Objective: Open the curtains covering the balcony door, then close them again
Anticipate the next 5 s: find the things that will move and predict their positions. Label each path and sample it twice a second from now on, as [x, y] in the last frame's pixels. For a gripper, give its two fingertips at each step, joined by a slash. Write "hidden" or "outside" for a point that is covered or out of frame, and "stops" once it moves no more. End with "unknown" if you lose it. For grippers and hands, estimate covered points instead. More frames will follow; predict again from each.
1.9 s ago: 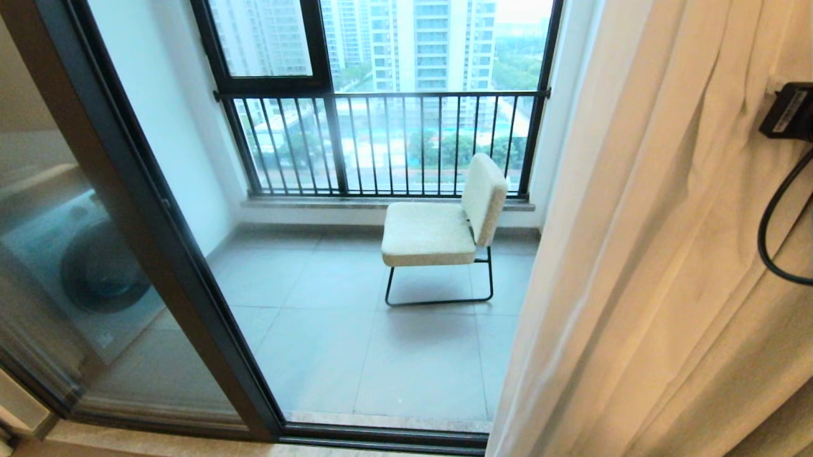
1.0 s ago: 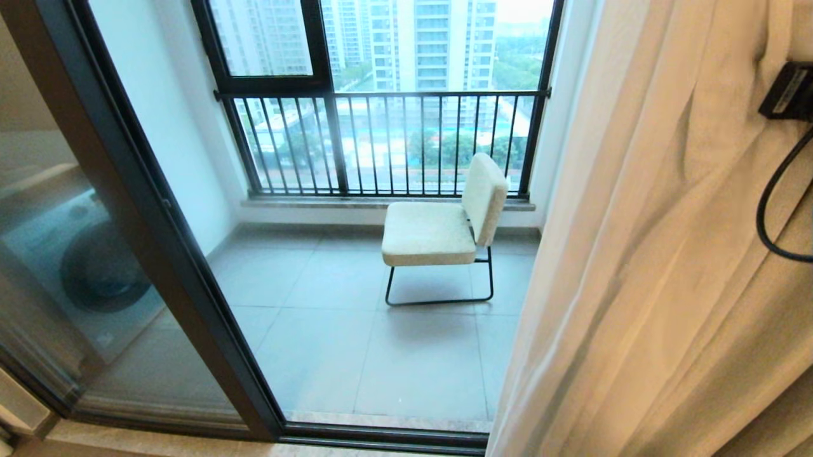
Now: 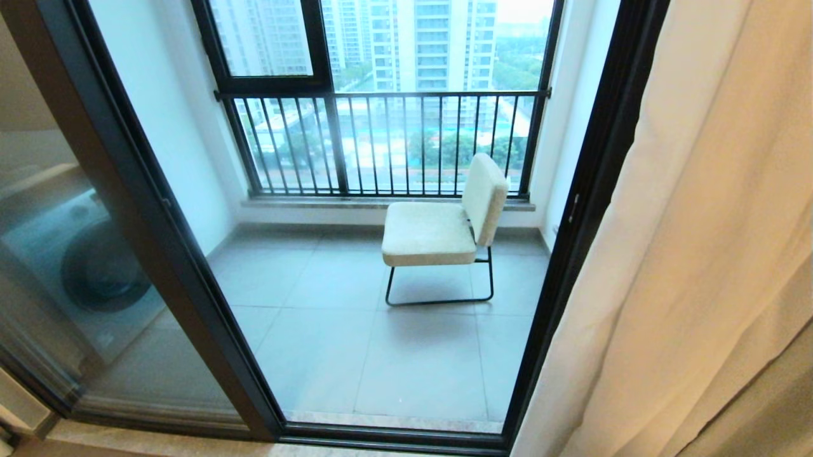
white sheer curtain: [701, 241] [717, 259] [732, 295] [743, 317] [735, 295] [717, 262] [702, 241] stops
robot's right gripper: outside outside outside outside outside outside outside outside outside [810, 168]/outside [812, 292]/outside

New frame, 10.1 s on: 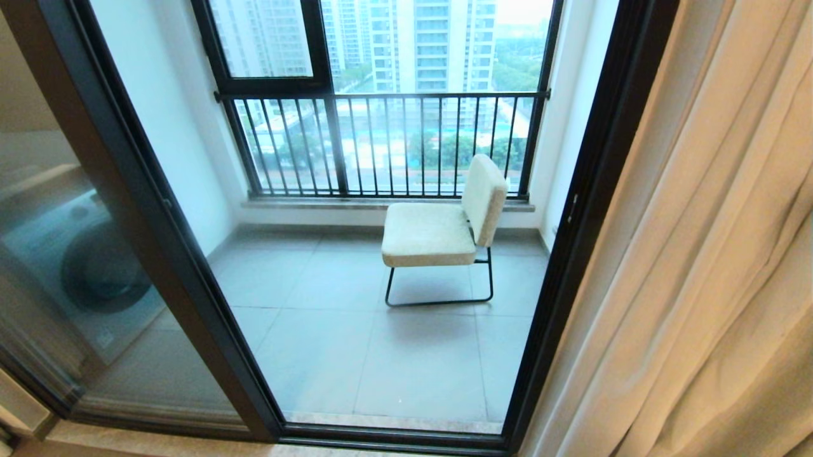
robot's right gripper: outside outside outside [791, 54]/outside [772, 43]/outside [749, 52]/outside [771, 50]/outside [792, 39]/[796, 39] [797, 45]/[802, 45] stops

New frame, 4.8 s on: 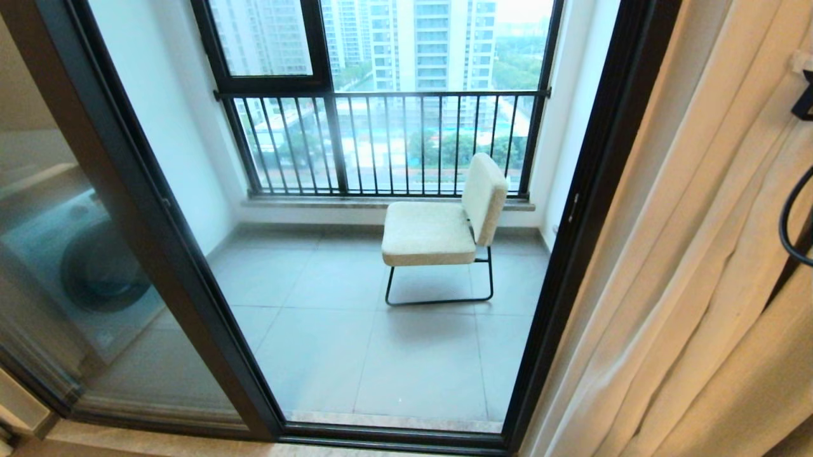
white sheer curtain: [697, 228] [698, 229] [701, 231] [711, 251] [720, 271] [729, 289] [722, 285] [716, 281] stops

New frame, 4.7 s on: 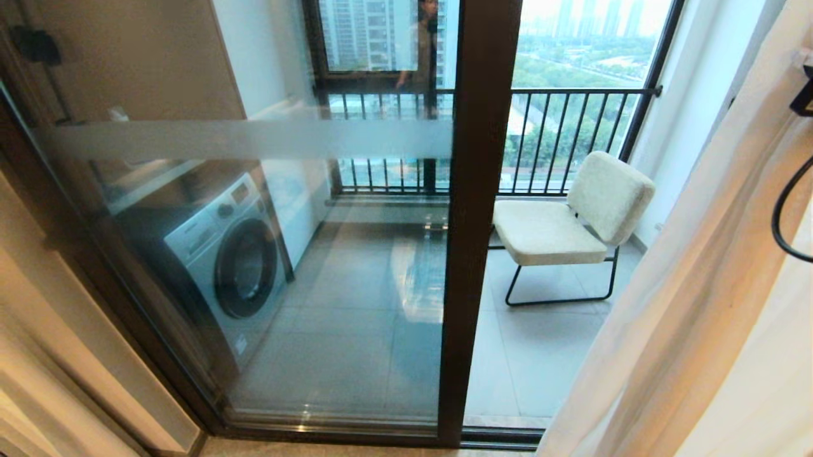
white sheer curtain: [714, 277] [712, 279] [710, 280] [706, 281] [705, 270] [698, 253] [671, 241] [646, 237] [632, 236] [629, 237] [637, 237]
robot's right gripper: [788, 56]/[792, 56] [787, 57]/[792, 57] [787, 59]/[792, 59] [787, 58]/[791, 58] [783, 55]/[787, 55] [731, 25]/[736, 25] outside [522, 15]/[526, 14] [489, 41]/[493, 40] [510, 43]/[513, 42] [520, 53]/[524, 53]

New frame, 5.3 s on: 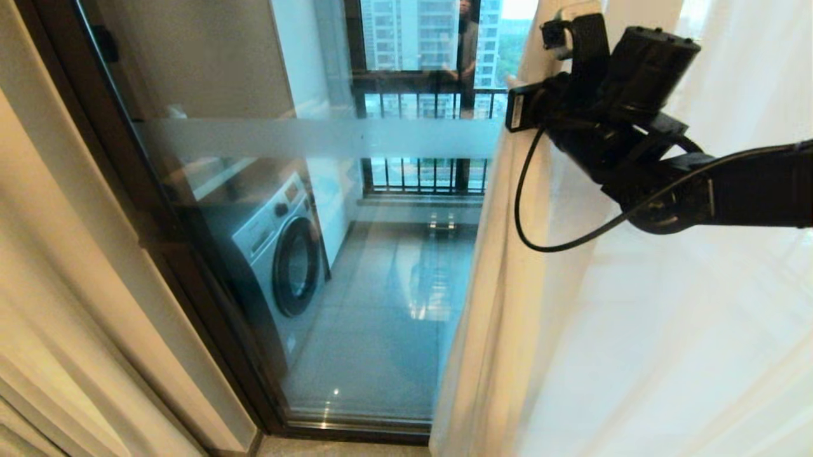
white sheer curtain: [643, 236] [658, 238] [676, 244] [680, 244] [682, 243] [685, 244] [680, 243] [677, 242] [677, 242] [679, 242] [687, 245]
robot's right gripper: [516, 62]/[535, 58] [518, 52]/[571, 43] [561, 64]/[635, 50] [649, 105]/[741, 84] [738, 190]/outside [810, 283]/outside outside outside outside stops

